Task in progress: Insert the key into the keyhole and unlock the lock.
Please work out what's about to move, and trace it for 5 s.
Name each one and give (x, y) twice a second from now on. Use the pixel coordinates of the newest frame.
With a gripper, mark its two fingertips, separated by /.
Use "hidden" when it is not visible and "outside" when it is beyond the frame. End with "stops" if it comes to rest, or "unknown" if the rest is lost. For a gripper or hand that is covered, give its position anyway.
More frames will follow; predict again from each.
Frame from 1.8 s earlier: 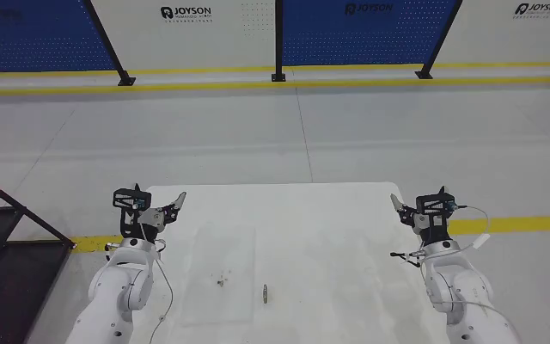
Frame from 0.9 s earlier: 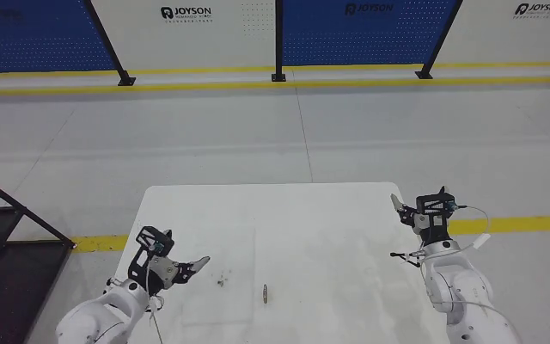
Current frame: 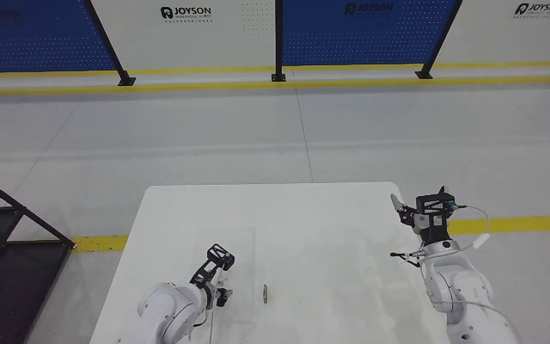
small metal key: (221, 282) (221, 282) hidden hidden hidden hidden (220, 258) (223, 256) stops
left gripper: (215, 274)/(232, 292) (217, 277)/(228, 288) (220, 279)/(226, 285) (220, 279)/(224, 283) (219, 273)/(222, 276) (218, 263)/(221, 267) (217, 254)/(220, 257) stops
right gripper: (391, 193)/(443, 186) (391, 193)/(443, 186) (391, 193)/(443, 186) (391, 193)/(443, 186) (391, 193)/(443, 186) (391, 193)/(443, 186) (391, 193)/(443, 186) (336, 240)/(381, 216) (284, 292)/(320, 254) (255, 315)/(287, 278) (257, 300)/(277, 279)

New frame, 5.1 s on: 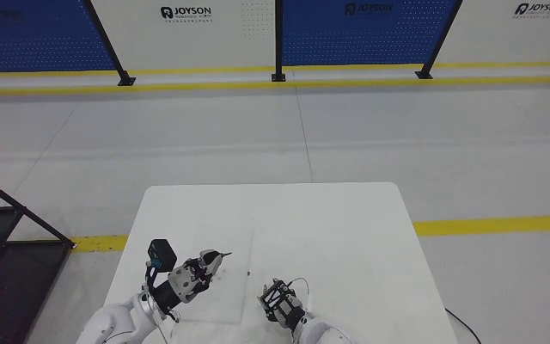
small metal key: (224, 255) (224, 255) (224, 255) (224, 255) (229, 257) (240, 257) (249, 259) (255, 263) (255, 265) stops
brass padlock: (265, 294) (264, 292) (275, 268) (279, 264) (275, 268) (274, 267) (276, 265) stops
left gripper: (219, 253)/(222, 256) (219, 253)/(222, 256) (219, 253)/(222, 256) (219, 253)/(222, 256) (222, 255)/(225, 258) (233, 258)/(235, 259) (242, 260)/(243, 261) (248, 263)/(250, 264) (248, 265)/(250, 266) stops
right gripper: (258, 298)/(274, 279) (260, 287)/(266, 283) (271, 265)/(276, 261) (273, 263)/(279, 257) (269, 267)/(275, 262) (270, 267)/(275, 262) (272, 264)/(277, 261) stops

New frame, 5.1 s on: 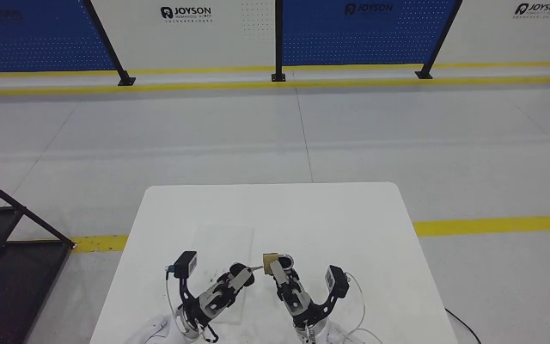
brass padlock: (277, 263) (274, 263) (272, 264) (269, 265) (265, 266) (260, 268) stops
right gripper: (272, 262)/(278, 260) (270, 262)/(275, 260) (267, 263)/(272, 261) (265, 264)/(270, 261) (261, 266)/(266, 263) (257, 268)/(262, 264) stops

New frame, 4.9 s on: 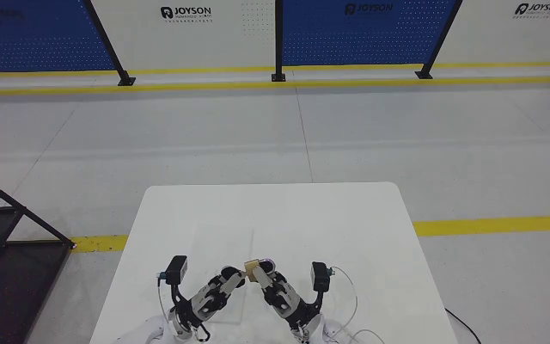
small metal key: (247, 273) (247, 273) (247, 273) (247, 273) (246, 273) (248, 270) (243, 283) (239, 291) (235, 296) (238, 295) (240, 293)
brass padlock: (258, 269) (258, 269) (256, 268) (255, 267) (257, 267) (261, 265) (252, 275) (245, 282) (239, 287) (243, 286) (247, 286)
left gripper: (240, 272)/(242, 273) (242, 272)/(243, 273) (242, 272)/(245, 274) (243, 272)/(246, 275) (242, 272)/(244, 275) (237, 266)/(246, 278) (208, 263)/(220, 297) (196, 262)/(211, 298) (190, 262)/(209, 295) stops
right gripper: (254, 268)/(260, 265) (254, 267)/(260, 264) (254, 267)/(259, 263) (253, 267)/(259, 262) (253, 267)/(259, 263) (257, 265)/(263, 260) (248, 276)/(254, 270) (240, 284)/(246, 277) (233, 290)/(240, 283) (241, 285)/(260, 269) (248, 280)/(281, 255)

